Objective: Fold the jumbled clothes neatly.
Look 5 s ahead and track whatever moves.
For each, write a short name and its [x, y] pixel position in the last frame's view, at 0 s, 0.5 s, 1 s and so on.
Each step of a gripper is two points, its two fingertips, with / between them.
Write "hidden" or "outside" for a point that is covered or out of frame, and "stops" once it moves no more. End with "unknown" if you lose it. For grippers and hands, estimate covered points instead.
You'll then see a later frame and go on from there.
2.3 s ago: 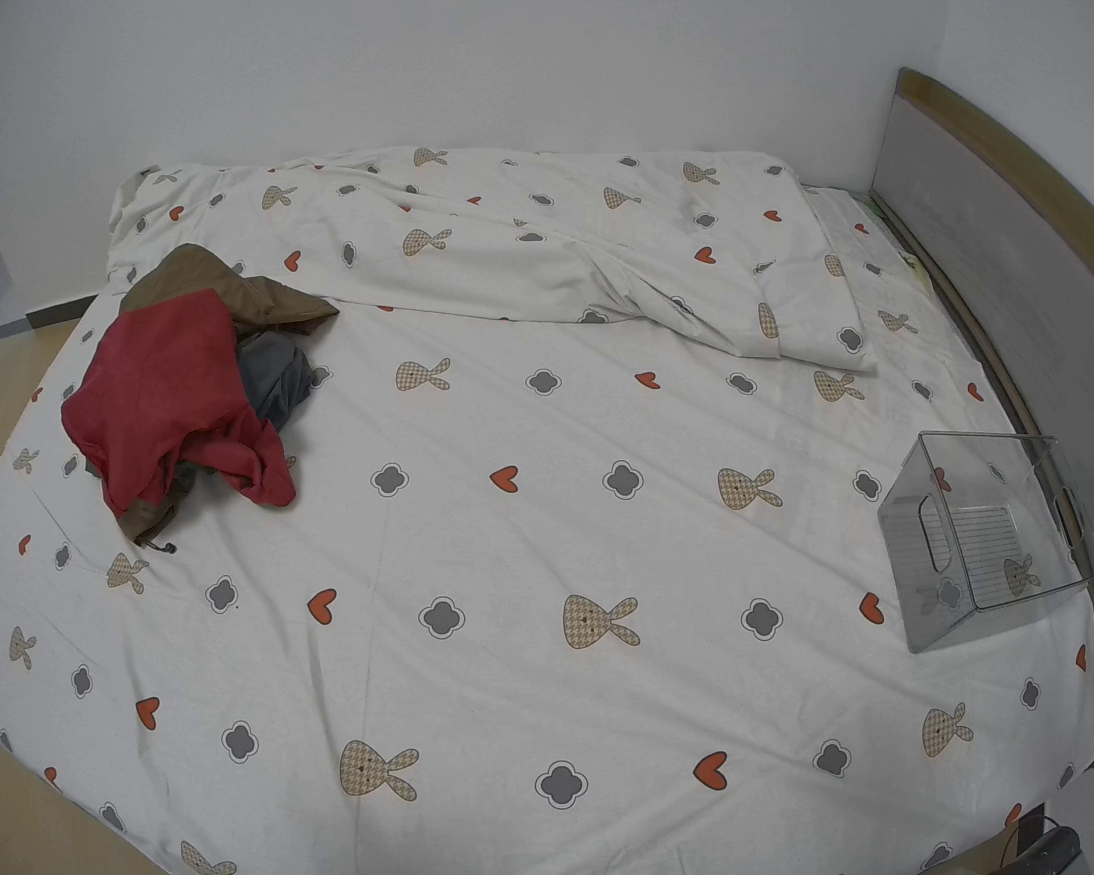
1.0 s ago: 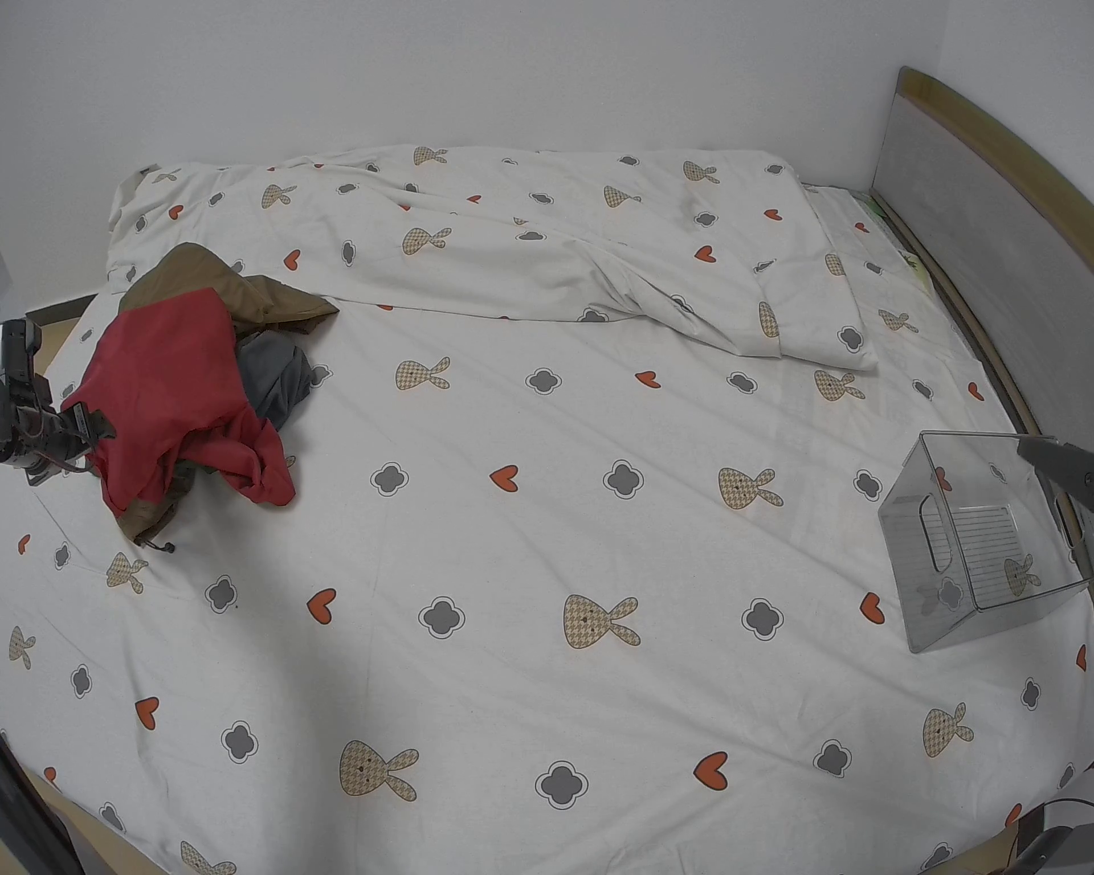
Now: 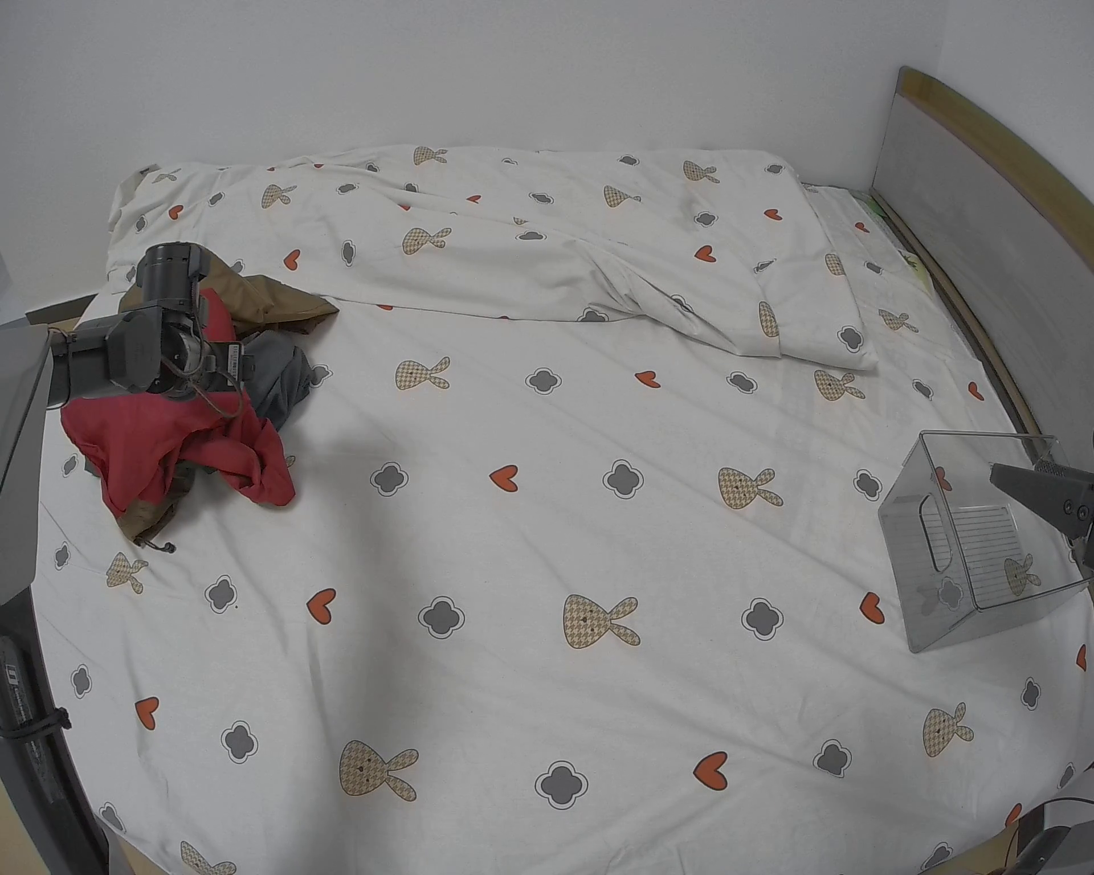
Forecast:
red button-up shirt: [174, 403] [177, 406] [175, 410] [219, 429] [365, 465] [487, 504] [446, 480] [375, 435] [366, 441] [403, 467] [418, 478]
robot's left gripper: [187, 372]/[256, 371] [183, 390]/[250, 389] [202, 399]/[206, 399] [245, 333]/[249, 333] [363, 215]/[370, 214] [470, 328]/[478, 326] [428, 294]/[434, 291] [286, 217]/[293, 213] [295, 220]/[301, 215] [377, 282]/[384, 279] [404, 301]/[411, 297]
robot's right gripper: [1004, 463]/[1044, 466] [1007, 462]/[1047, 465] [1008, 462]/[1047, 465] [1012, 460]/[1049, 462] [1009, 466]/[1047, 467] [998, 484]/[1036, 479] [991, 493]/[1030, 484] [971, 522]/[1011, 503] [769, 684]/[851, 605] [519, 715]/[638, 639] [453, 705]/[565, 645]

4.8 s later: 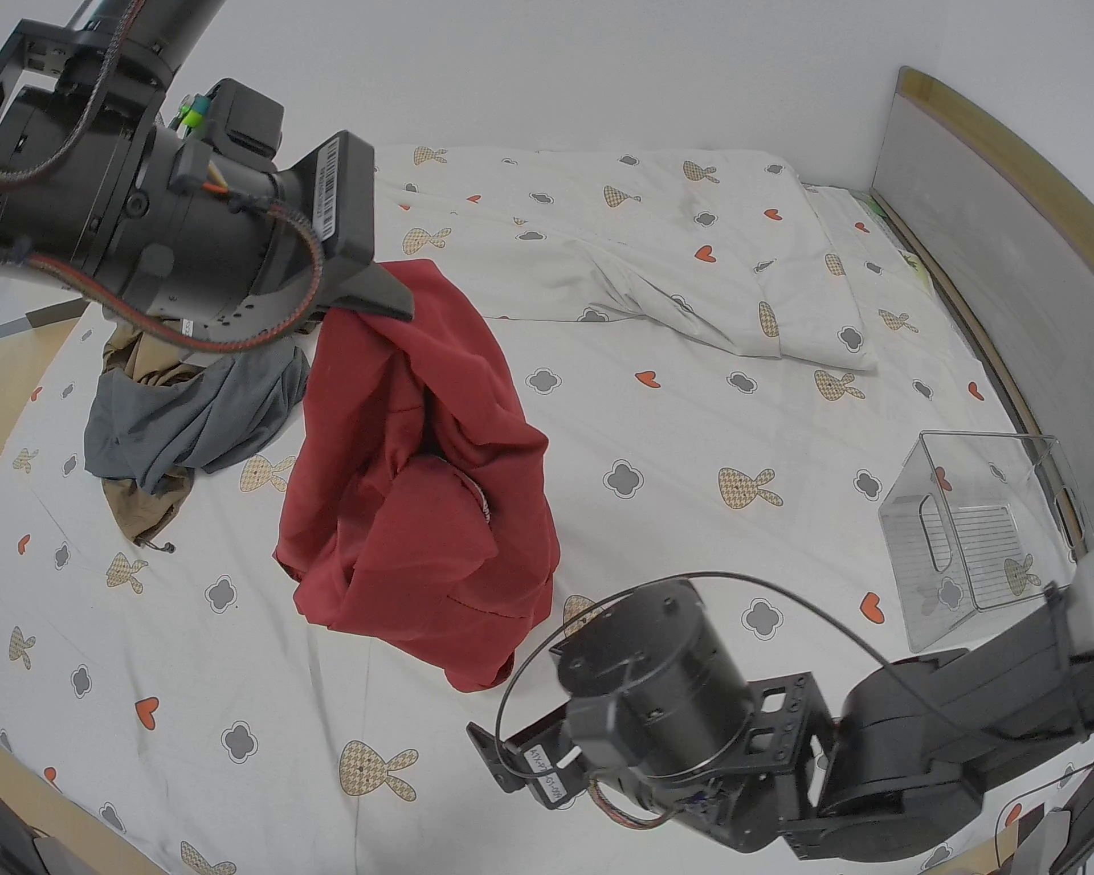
red button-up shirt: [421, 482] [415, 472] [391, 429] [416, 481] [503, 538] [556, 573] [588, 581] [521, 543] [498, 539] [492, 539] [483, 535]
robot's left gripper: [405, 304]/[412, 300] [386, 279]/[393, 275] [333, 228]/[340, 222] [323, 313]/[329, 309] [322, 420]/[329, 418] [250, 521]/[256, 523] [295, 526]/[300, 528] [344, 474]/[349, 474] [370, 468]/[375, 468] [385, 463]/[390, 462] [331, 437]/[336, 436]
robot's right gripper: [470, 715]/[585, 648] [435, 686]/[544, 634] [456, 638]/[555, 603] [562, 597]/[573, 593] [746, 507]/[756, 504] [912, 519]/[917, 515] [927, 510]/[932, 506] [751, 442]/[759, 442] [690, 431]/[715, 432] [652, 443]/[730, 452] [648, 426]/[725, 442]

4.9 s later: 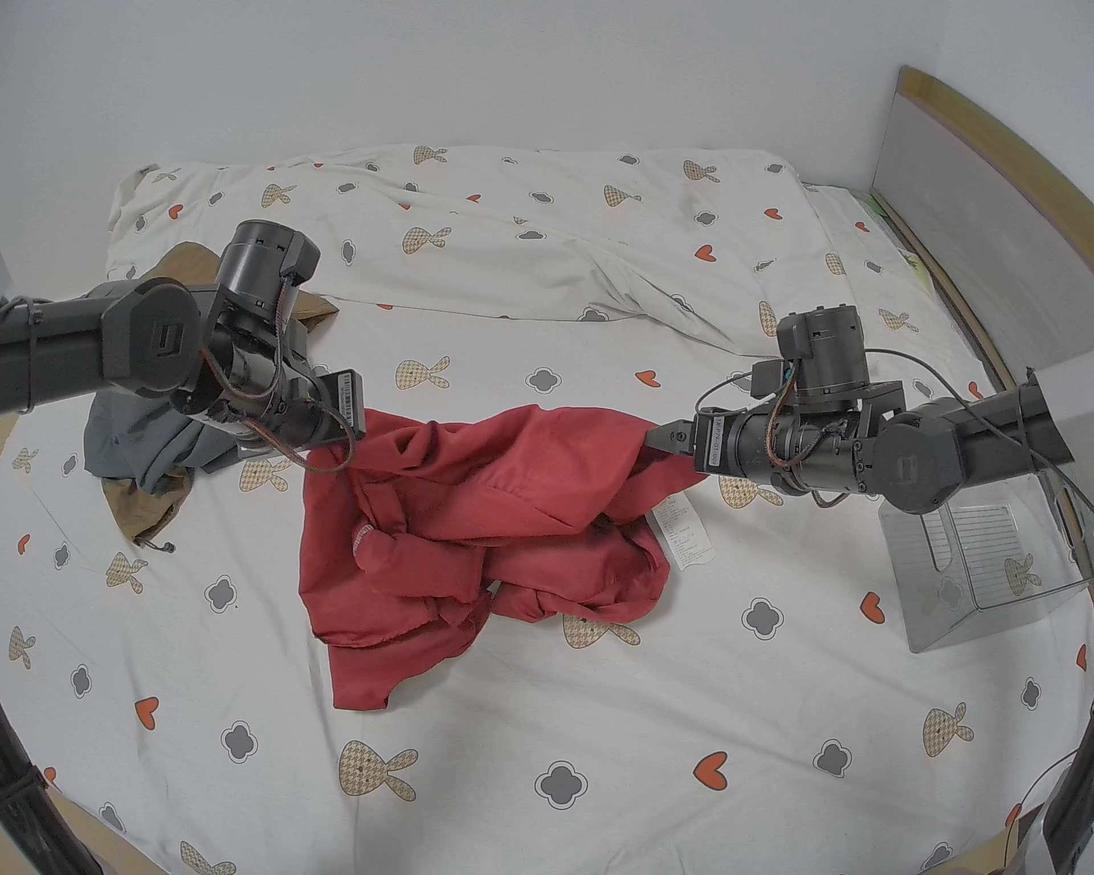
red button-up shirt: [484, 535] [482, 537] [480, 540] [477, 537] [477, 537] [477, 537] [477, 535] [477, 535] [501, 533] [595, 547] [577, 568]
robot's left gripper: [348, 436]/[352, 435] [362, 463]/[367, 462] [315, 473]/[382, 465] [315, 443]/[406, 420] [310, 541]/[391, 542] [276, 535]/[353, 538] [254, 542]/[329, 550] [251, 552]/[325, 563] [242, 553]/[316, 566] [231, 550]/[303, 566] [223, 545]/[293, 556]
robot's right gripper: [649, 428]/[726, 443] [654, 421]/[726, 443] [666, 438]/[733, 460] [659, 459]/[723, 482] [667, 489]/[731, 484] [667, 476]/[733, 452] [633, 466]/[700, 442] [656, 470]/[660, 469] [741, 433]/[746, 433] [892, 488]/[895, 488] [824, 499]/[866, 504]

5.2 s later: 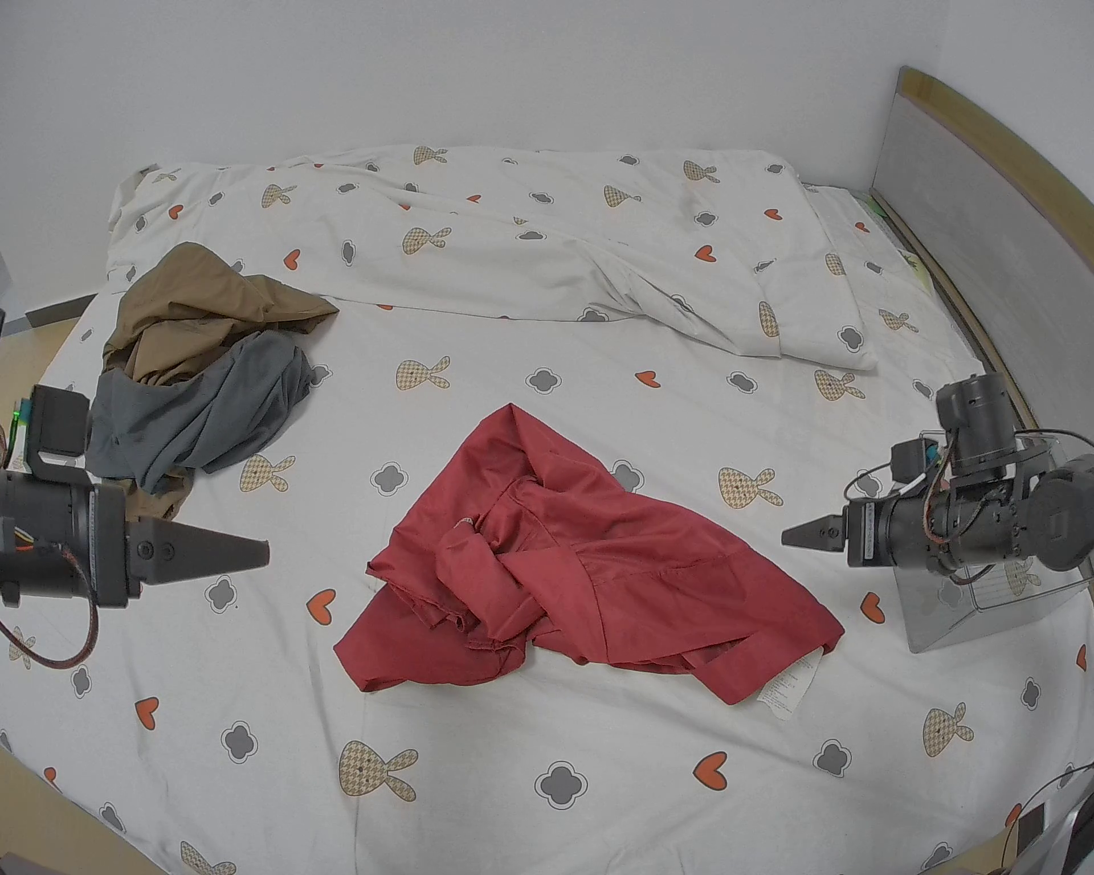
red button-up shirt: [569, 576] [569, 576] [569, 576] [569, 576] [573, 571] [577, 565] [582, 558] [593, 544] stops
robot's left gripper: [200, 535]/[266, 542] [148, 515]/[203, 514] [119, 509]/[169, 501] [107, 506]/[154, 497] [108, 509]/[156, 502] [111, 512]/[160, 506] [115, 517]/[163, 512] [123, 522]/[174, 519] [137, 527]/[191, 525] stops
robot's right gripper: [786, 529]/[853, 534] [739, 575]/[816, 553] [672, 670]/[766, 612] [644, 672]/[731, 614] [635, 640]/[719, 588] [686, 563]/[692, 561] [728, 487]/[734, 486] [767, 388]/[772, 388] [716, 407]/[793, 402] [719, 401]/[800, 396] [706, 469]/[782, 454]

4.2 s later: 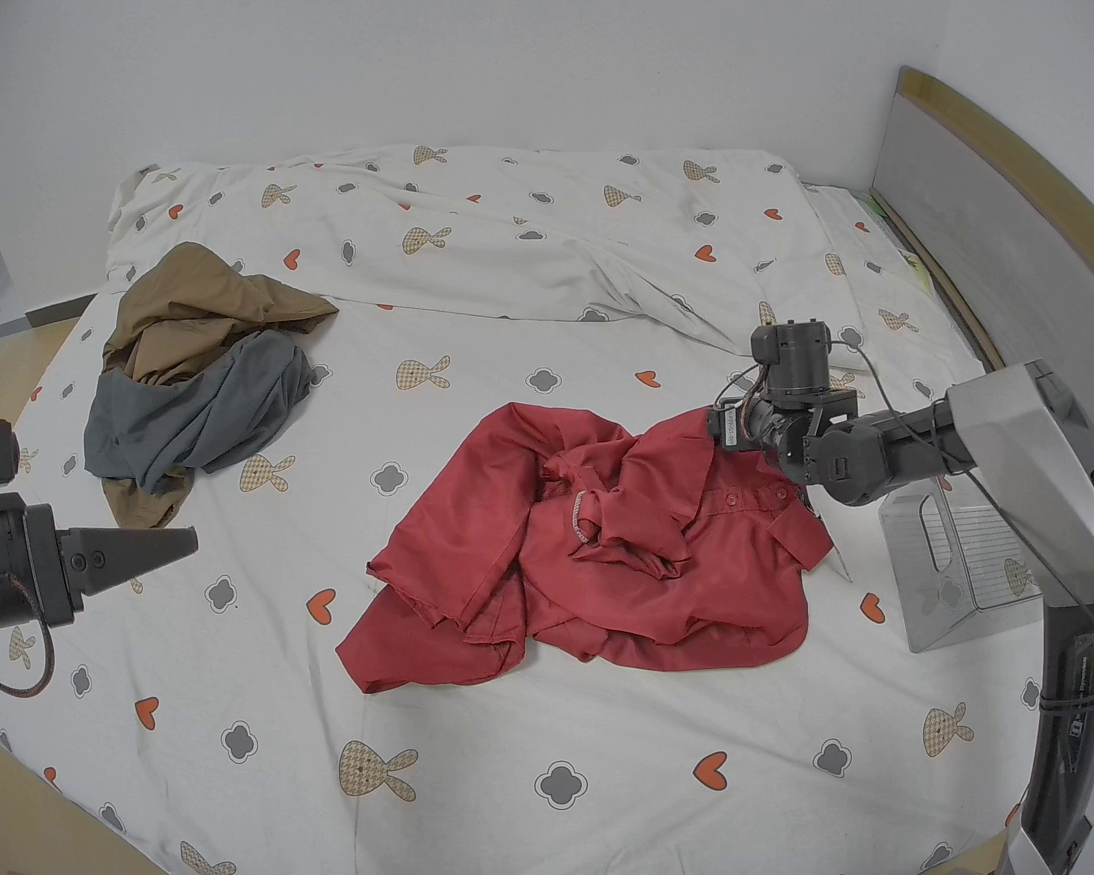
robot's left gripper: [139, 529]/[193, 528] [140, 531]/[193, 532] [139, 530]/[192, 532] [139, 532]/[192, 534] [139, 532]/[192, 534] [139, 532]/[192, 533] [143, 534]/[196, 538] [158, 549]/[213, 560] [164, 557]/[221, 571] [175, 549]/[251, 569] [323, 525]/[427, 551]
robot's right gripper: [715, 400]/[794, 398] [714, 434]/[792, 424] [666, 496]/[748, 473] [612, 550]/[697, 517] [628, 533]/[677, 516] [669, 452]/[675, 451] [694, 353]/[700, 353] [638, 399]/[714, 401] [642, 337]/[721, 353] [705, 357]/[783, 372] [836, 455]/[890, 441]

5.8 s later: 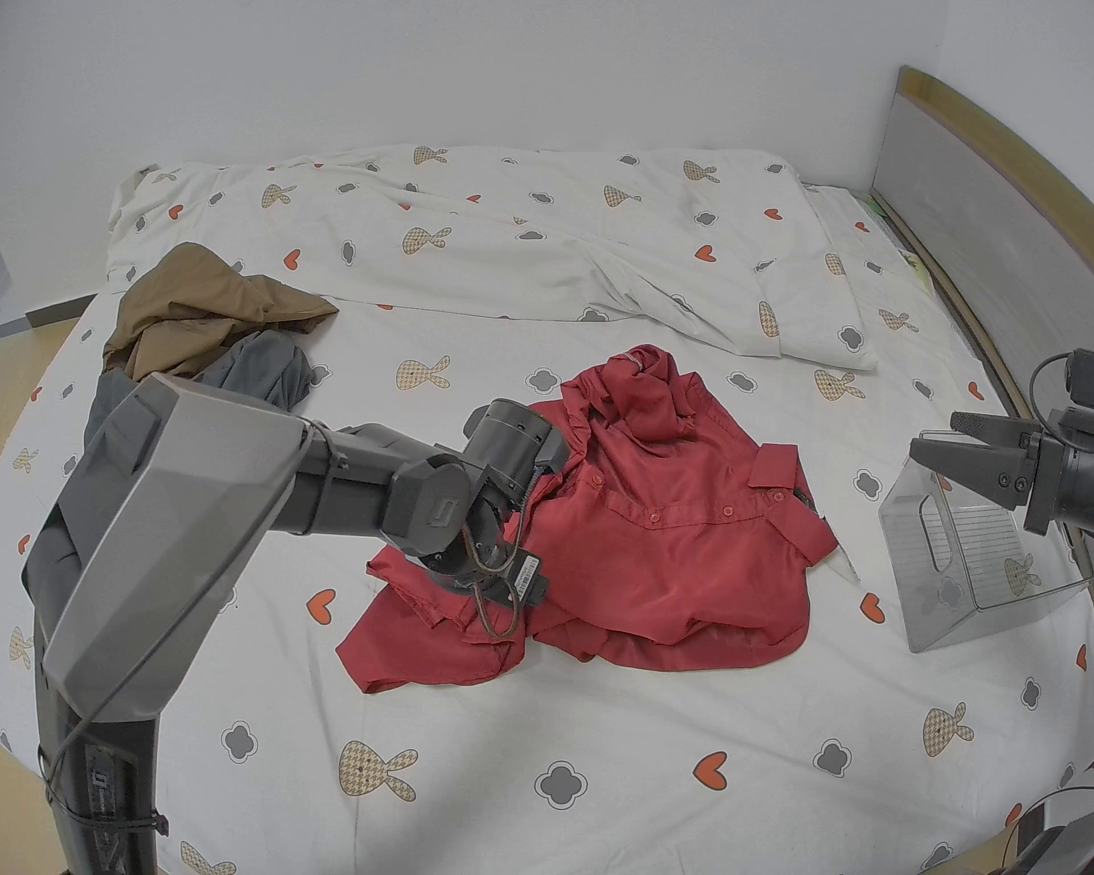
red button-up shirt: [602, 530] [601, 529] [598, 528] [591, 528] [584, 528] stops
robot's left gripper: [448, 548]/[532, 587] [469, 561]/[487, 568] [422, 479]/[425, 480] [341, 452]/[344, 453] [301, 452]/[377, 461] [320, 408]/[400, 398] [265, 445]/[338, 437] [243, 528]/[322, 521] [276, 514]/[350, 506] [293, 496]/[360, 487] [331, 438]/[334, 438]
robot's right gripper: [922, 437]/[959, 416] [924, 437]/[961, 415] [920, 442]/[957, 419] [905, 456]/[944, 431] [890, 469]/[932, 443] stops

